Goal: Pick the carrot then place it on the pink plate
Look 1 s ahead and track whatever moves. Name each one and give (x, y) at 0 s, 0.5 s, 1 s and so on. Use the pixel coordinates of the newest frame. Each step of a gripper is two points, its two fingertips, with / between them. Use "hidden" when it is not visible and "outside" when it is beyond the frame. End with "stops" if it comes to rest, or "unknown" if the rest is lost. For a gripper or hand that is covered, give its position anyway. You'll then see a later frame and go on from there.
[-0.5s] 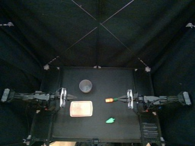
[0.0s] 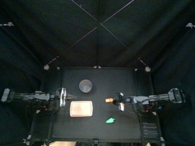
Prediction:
right gripper: (114, 98)/(113, 103) (112, 97)/(112, 105) (110, 96)/(111, 104)

